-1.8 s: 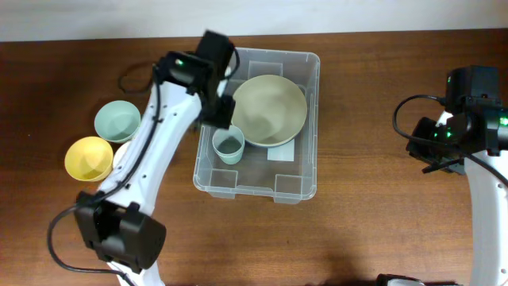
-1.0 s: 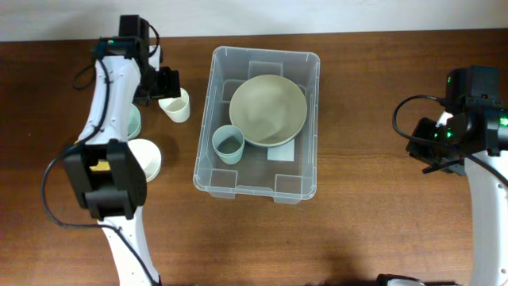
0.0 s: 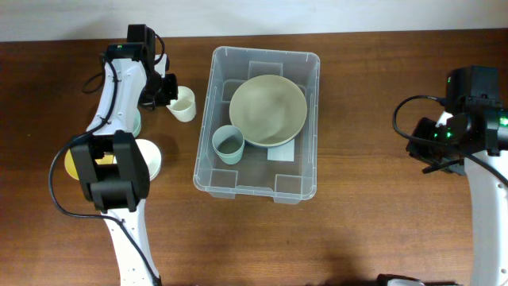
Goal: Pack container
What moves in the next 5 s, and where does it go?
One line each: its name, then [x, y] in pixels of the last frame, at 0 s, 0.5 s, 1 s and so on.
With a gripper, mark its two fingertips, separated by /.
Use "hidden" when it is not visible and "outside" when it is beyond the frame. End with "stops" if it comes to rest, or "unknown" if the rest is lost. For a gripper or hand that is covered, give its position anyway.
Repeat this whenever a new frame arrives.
cream cup: [182, 104] [189, 90] [217, 105] [221, 126] [225, 129] [226, 137] stops
small white bowl: [137, 161] [137, 161] [137, 161] hidden hidden [137, 161] [137, 161] [137, 161] [131, 167] [140, 154] [185, 154]
robot's left gripper: [169, 102]/[170, 102] [168, 101]/[168, 101] [203, 108]/[203, 108] [205, 123]/[205, 123] [202, 119]/[217, 123] [171, 110]/[194, 113] [134, 143]/[157, 139] [144, 167]/[165, 163] [152, 164]/[152, 164] [161, 162]/[161, 162] [204, 115]/[204, 115]

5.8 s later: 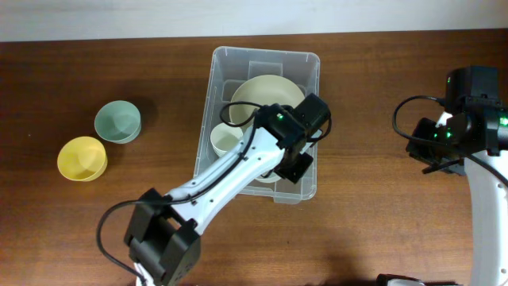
small white bowl: [269, 161] [281, 169] stops
small mint green bowl: [118, 122] [118, 122] [118, 122] [118, 122] [119, 123] [121, 122] [185, 105] hidden hidden hidden [280, 168]
robot's left gripper: [286, 169]/[286, 170] [250, 121]/[272, 133] [124, 80]/[156, 78] [128, 114]/[156, 111] [141, 126]/[154, 125] [145, 127]/[145, 127] [208, 95]/[208, 95] [281, 133]/[281, 133] [288, 162]/[288, 162] [295, 167]/[302, 173] [281, 146]/[294, 158]

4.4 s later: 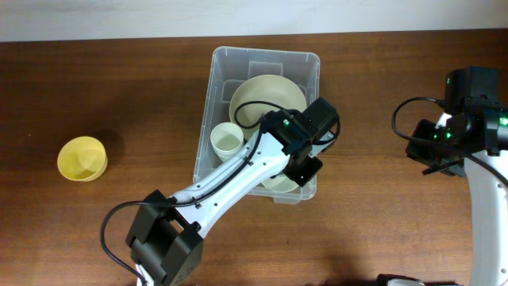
small yellow bowl: [82, 159] [82, 159] [82, 159] [82, 159] [81, 160] [79, 161] [78, 162] [79, 165] [82, 169] hidden hidden
robot's left gripper: [298, 170]/[299, 170] [287, 160]/[299, 172] [130, 73]/[154, 73] [89, 123]/[108, 115] [103, 143]/[121, 136] [99, 142]/[117, 135] [92, 150]/[111, 142] [104, 162]/[107, 160] [106, 163]/[106, 163] [152, 104]/[152, 104] [264, 137]/[264, 137]

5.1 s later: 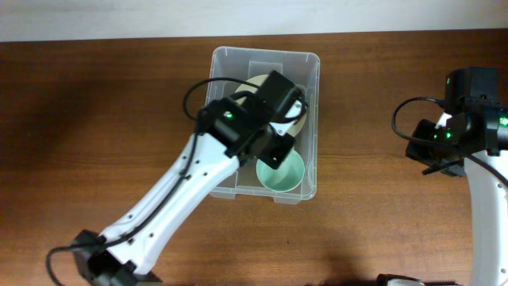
cream cup: hidden [227, 141] [227, 141] [227, 141] [227, 141] [234, 144] [239, 147] stops
small yellow bowl: hidden [269, 155] [279, 168] [280, 168] [280, 168] [289, 167] [295, 166] stops
clear plastic bin: [259, 124] [259, 124] [259, 124] [259, 124] [259, 124] [266, 125] stops
grey-green cup: hidden hidden [229, 145] [229, 145] [229, 145] [235, 148] [239, 152] stops
robot's left gripper: [273, 144]/[273, 144] [294, 165]/[294, 165] [285, 158]/[302, 172] [166, 93]/[190, 95] [158, 131]/[178, 129] [186, 147]/[205, 147] [192, 149]/[211, 150] [160, 105]/[195, 105] [137, 90]/[180, 89] [115, 117]/[165, 115] [118, 157]/[167, 156]
robot's right gripper: [412, 151]/[432, 160] [412, 151]/[432, 160] [412, 151]/[432, 160] [417, 147]/[427, 151] [367, 120]/[367, 120] [330, 110]/[333, 110] [320, 107]/[325, 107] [349, 84]/[370, 86] [367, 86]/[406, 94] [406, 108]/[455, 120] [403, 193]/[452, 205]

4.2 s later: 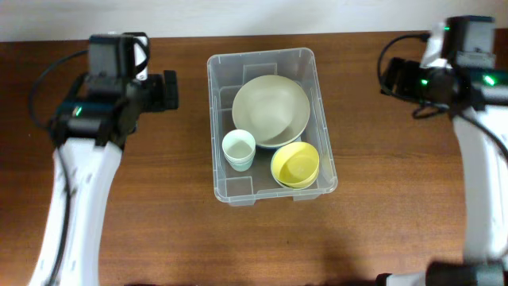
robot's left gripper: [123, 86]/[170, 84] [116, 144]/[165, 142] [119, 160]/[168, 159] [119, 160]/[168, 159] [120, 161]/[168, 160] [120, 161]/[168, 160] [120, 162]/[168, 161] [121, 166]/[169, 165] [120, 176]/[167, 174] [118, 175]/[164, 171] [120, 178]/[166, 176]
robot's right gripper: [385, 78]/[427, 88] [402, 157]/[451, 169] [399, 201]/[448, 213] [398, 204]/[447, 216] [394, 177]/[443, 182] [381, 163]/[429, 165] [366, 174]/[410, 173] stops

